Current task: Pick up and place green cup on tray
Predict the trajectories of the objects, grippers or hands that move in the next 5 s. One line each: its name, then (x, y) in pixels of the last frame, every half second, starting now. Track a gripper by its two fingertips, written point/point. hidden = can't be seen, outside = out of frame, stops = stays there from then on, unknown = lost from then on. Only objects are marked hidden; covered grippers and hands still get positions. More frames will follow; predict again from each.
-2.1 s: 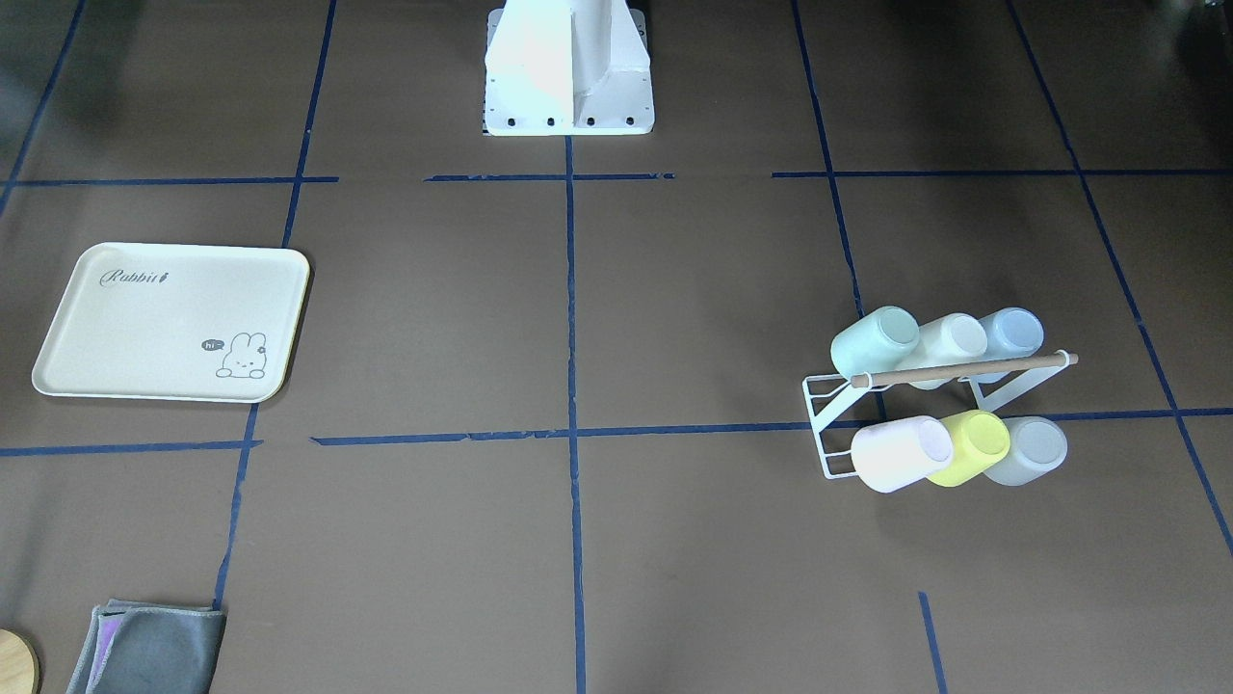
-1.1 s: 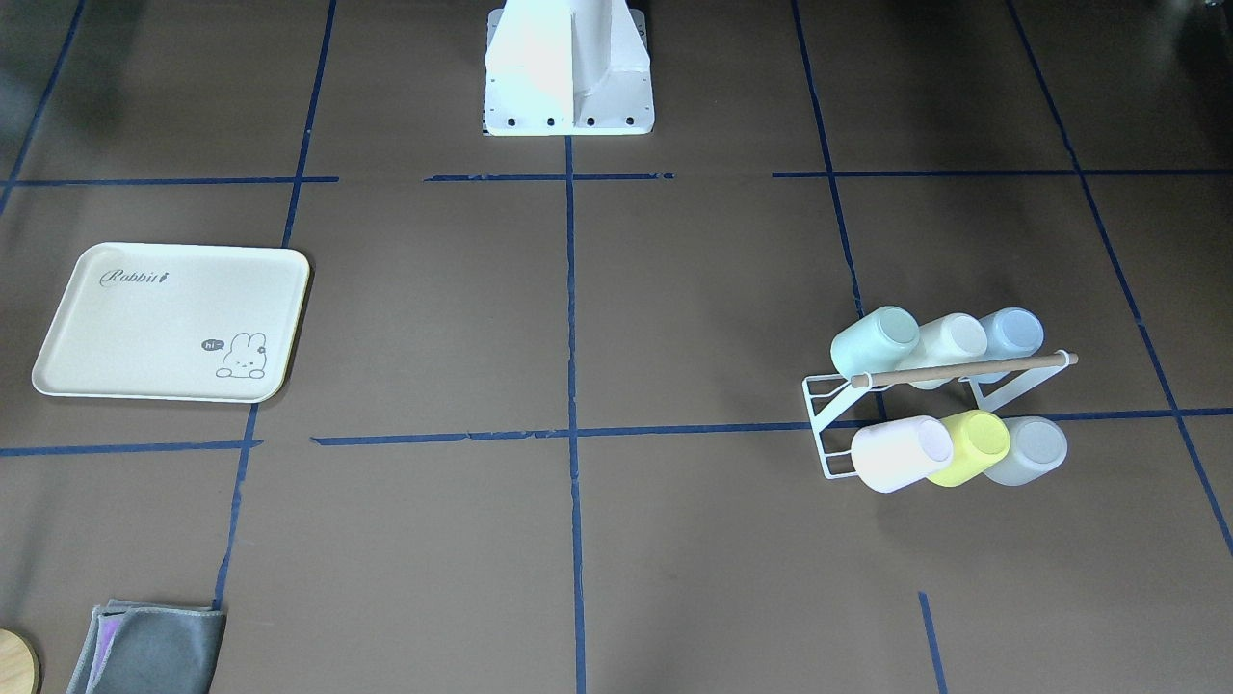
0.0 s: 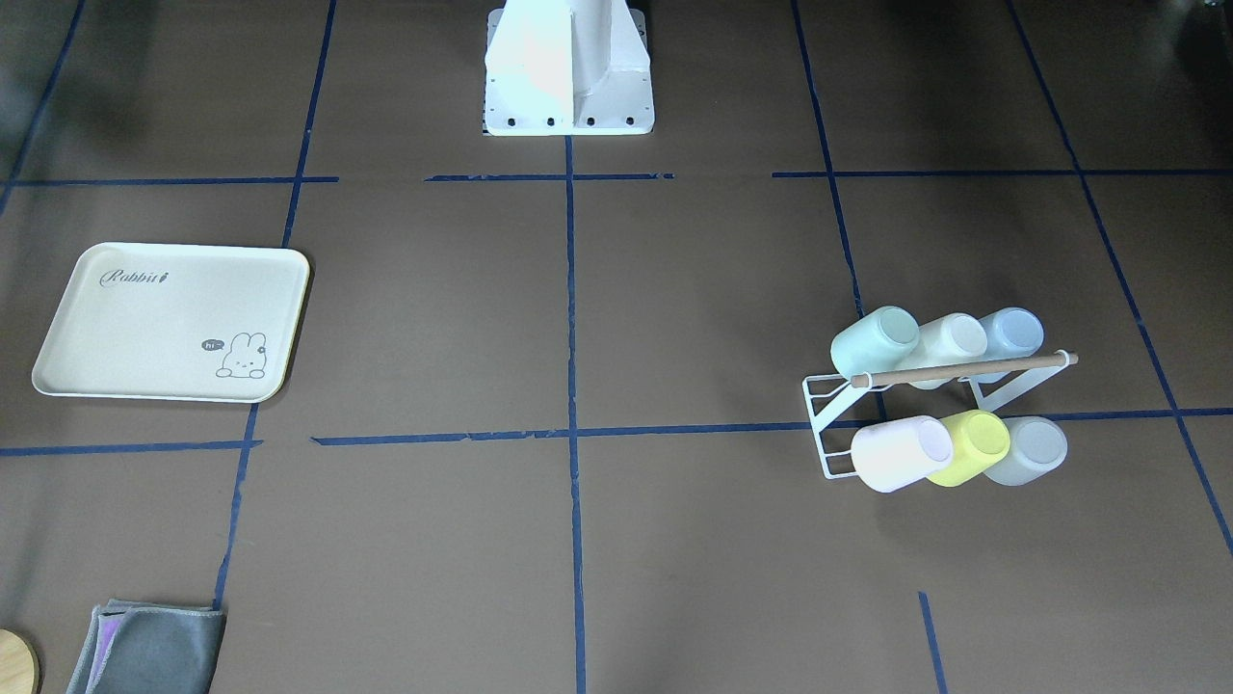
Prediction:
robot's right gripper: outside outside (26, 301)/outside (70, 301)/(4, 297) (83, 302)/(18, 298) (90, 301)/(26, 297) (87, 303)/(38, 300) (85, 304)/(44, 301) (81, 304)/(50, 302) (75, 303)/(58, 302) (69, 303)/(64, 303)

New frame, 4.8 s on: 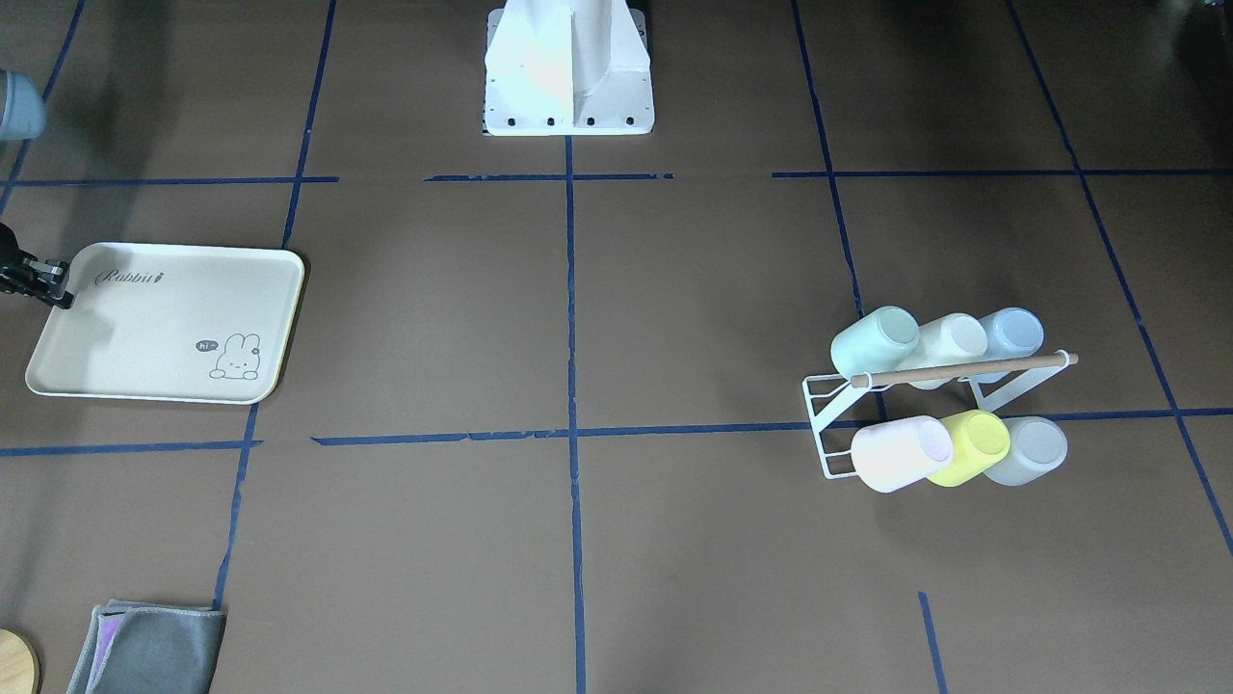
white rabbit tray: (166, 322) (170, 321) (175, 316) (179, 304) (310, 322) (451, 342) (553, 320) (565, 305) stops
robot's right gripper: (69, 303)/(63, 303) (71, 300)/(66, 300) (60, 284)/(57, 284) (61, 275)/(58, 276) (148, 296)/(145, 296) (335, 306)/(332, 306) (452, 285)/(449, 285) (458, 279)/(455, 280) (455, 279)/(452, 279) (458, 280)/(446, 282) (471, 277)/(416, 287)

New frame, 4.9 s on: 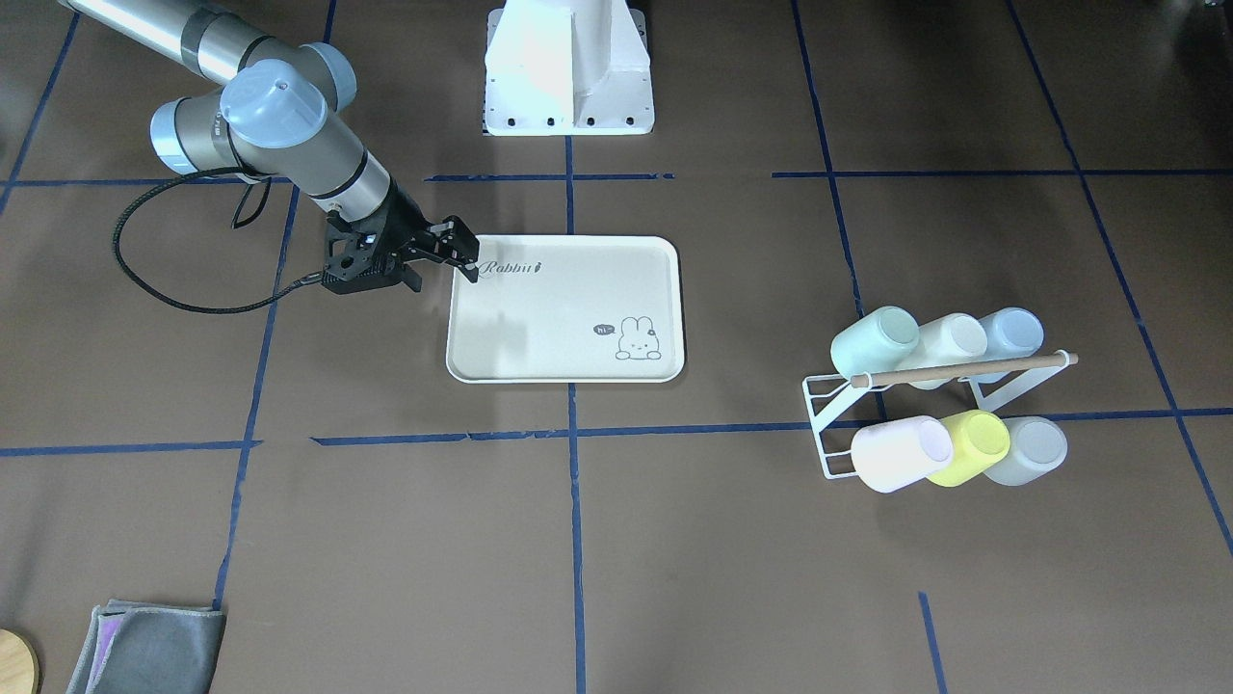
robot's left gripper: outside outside outside/(1228, 270) outside/(1150, 231) (1191, 246)/(1082, 212) (1116, 252)/(1016, 215) (1013, 241)/(959, 213) (923, 247)/(924, 216) (886, 282)/(920, 240) (860, 305)/(903, 260) (854, 324)/(899, 278)
robot's right gripper: (473, 276)/(423, 285) (445, 289)/(382, 295) (365, 293)/(293, 292) (251, 290)/(167, 289) (116, 293)/(25, 296) (6, 286)/outside outside outside stops

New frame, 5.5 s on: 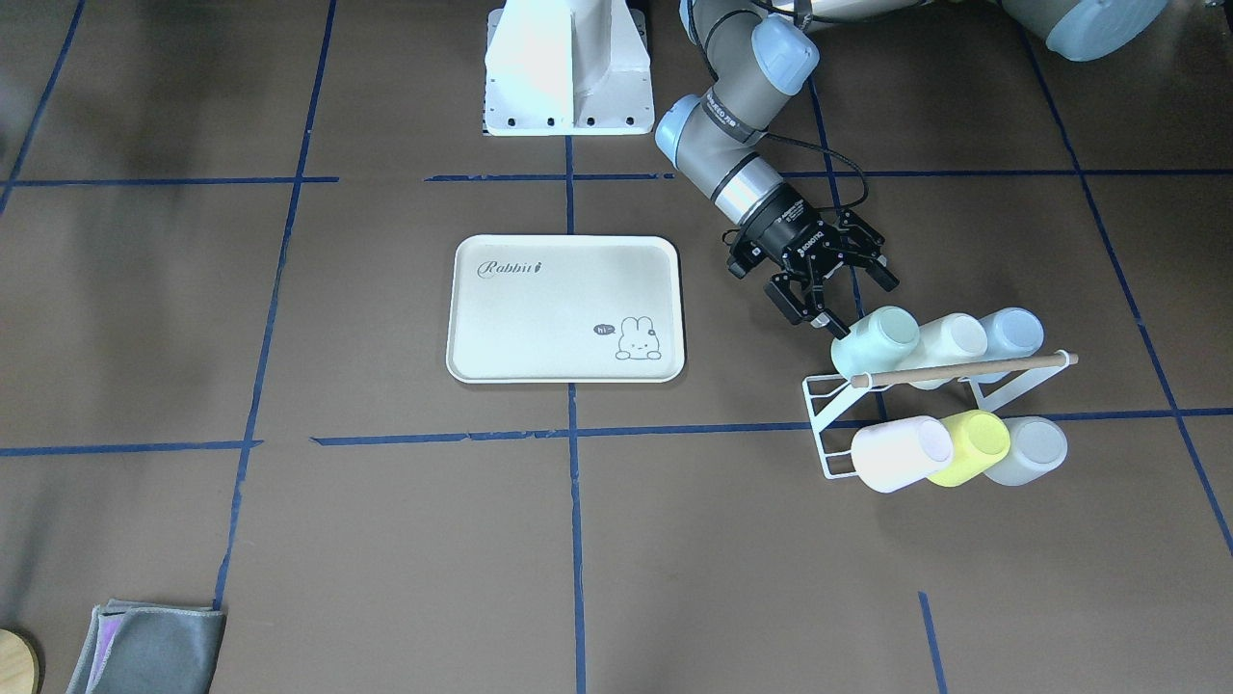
green cup: (875, 341) (877, 341) (879, 341) (881, 342) (883, 343) (887, 347) (895, 344) (908, 331) (920, 319) (933, 296) (927, 262)
robot's left gripper: (851, 338)/(896, 293) (855, 361)/(900, 318) (870, 379)/(913, 335) (872, 384)/(915, 340) (874, 390)/(915, 348) (889, 391)/(920, 359) (889, 389)/(921, 356) (897, 376)/(930, 342) (918, 367)/(952, 332) (934, 343)/(970, 309) (943, 302)/(965, 279)

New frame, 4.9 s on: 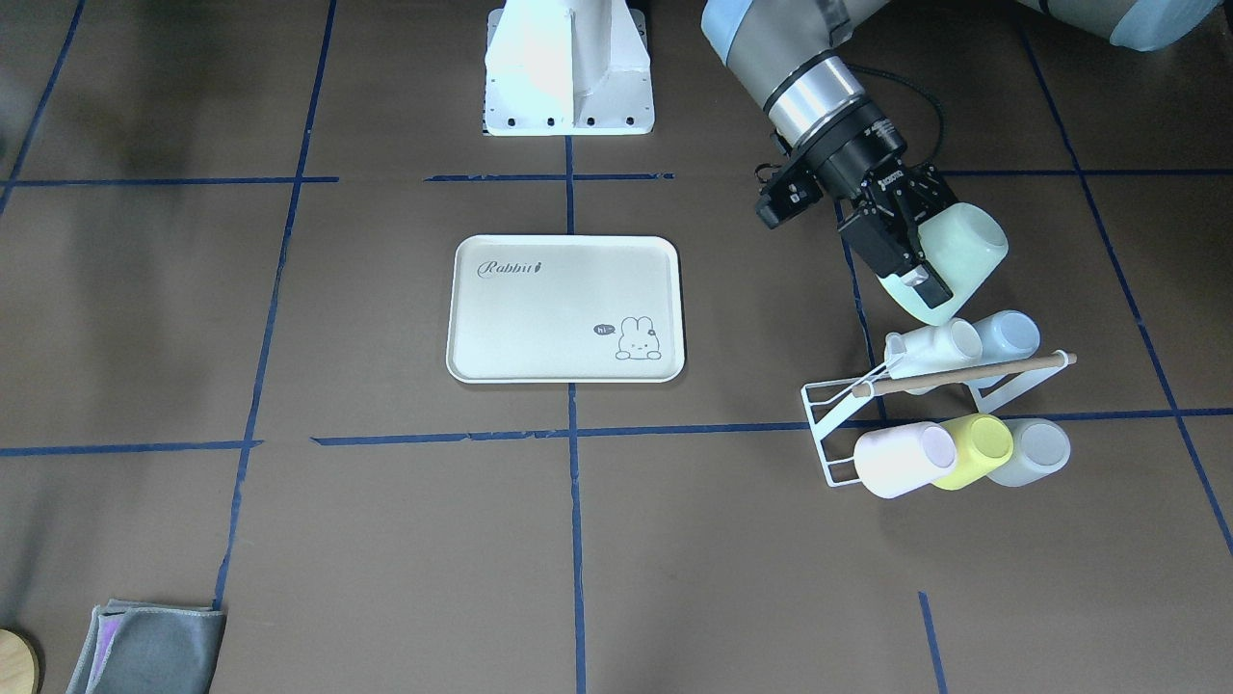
green cup: (944, 262) (863, 260) (782, 258) (707, 265) (638, 282) (606, 287) (582, 288) (571, 291) stops
robot's left gripper: (948, 305)/(976, 279) (885, 303)/(877, 288) (801, 295)/(772, 280) (699, 294)/(661, 275) (639, 320)/(601, 294) (606, 321)/(571, 291) (579, 324)/(544, 290) (568, 324)/(535, 291) (567, 332)/(531, 297) (575, 335)/(528, 291) (577, 339)/(527, 294)

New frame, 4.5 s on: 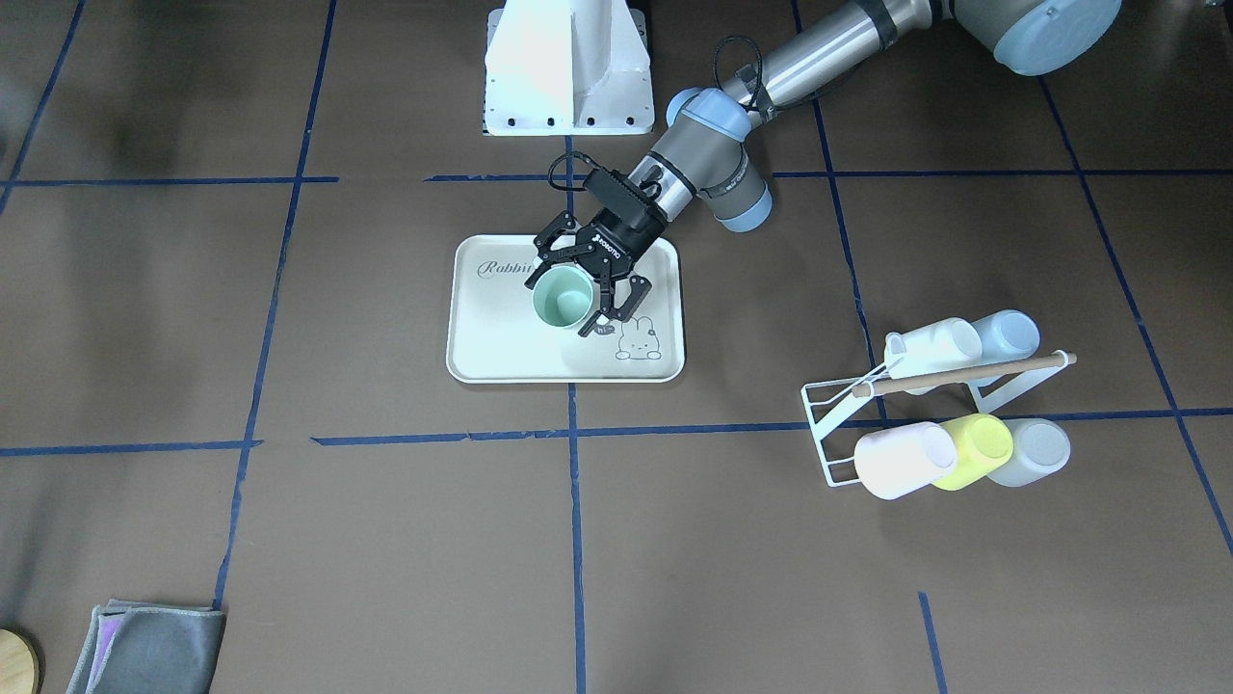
robot's left gripper: (575, 335)/(528, 291) (578, 339)/(528, 294) (568, 329)/(516, 284) (570, 332)/(513, 286) (639, 373)/(569, 325) (852, 396)/(761, 353) (1178, 362)/(1082, 335) outside outside outside outside

